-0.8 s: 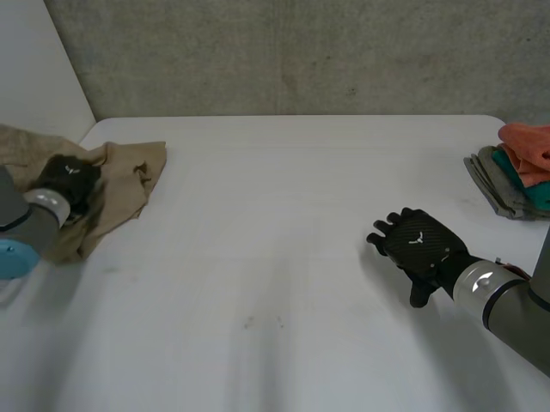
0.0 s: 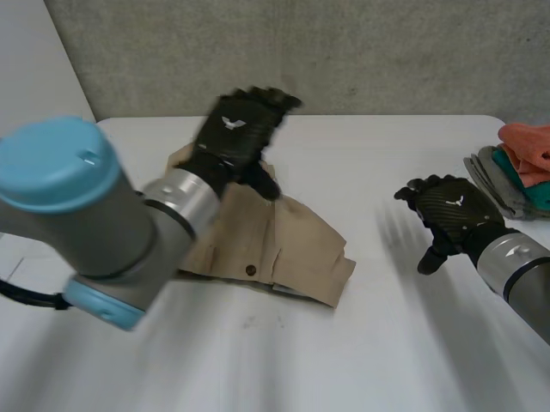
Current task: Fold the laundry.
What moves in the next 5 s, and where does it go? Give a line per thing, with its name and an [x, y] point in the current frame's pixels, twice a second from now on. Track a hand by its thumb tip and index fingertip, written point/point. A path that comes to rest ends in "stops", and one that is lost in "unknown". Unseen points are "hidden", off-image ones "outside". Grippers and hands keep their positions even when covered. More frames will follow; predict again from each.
tan shorts: [247, 233] [243, 231] [262, 233] [286, 236] [305, 228] [302, 174] [299, 120] [298, 88] [308, 141] [317, 194] [323, 238]
left black-gloved robot hand: [274, 195]/[300, 103] [195, 219]/[215, 169] [178, 230]/[198, 176] [177, 237]/[197, 168] [175, 243]/[196, 162] outside outside outside outside outside [242, 195]/[250, 172]
right black-gloved robot hand: [424, 270]/[396, 197] [348, 288]/[331, 237] [353, 282]/[338, 228] [377, 270]/[363, 205] [397, 260]/[382, 187] outside outside outside outside outside [413, 221]/[407, 198]

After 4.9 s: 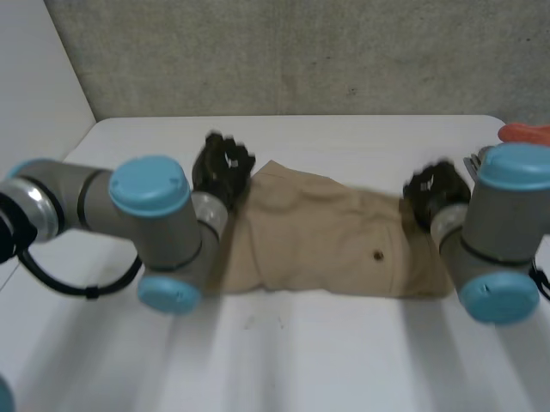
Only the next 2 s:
tan shorts: [325, 237] [316, 240] [306, 243] [312, 249] [328, 256]
left black-gloved robot hand: [245, 185]/[253, 161] [232, 237]/[239, 216] [218, 290]/[225, 271] [226, 275]/[233, 255] [247, 215]/[254, 192]
right black-gloved robot hand: [413, 215]/[407, 191] [414, 245]/[407, 225] [414, 275]/[407, 258] [422, 273]/[411, 237] [434, 249]/[417, 181]

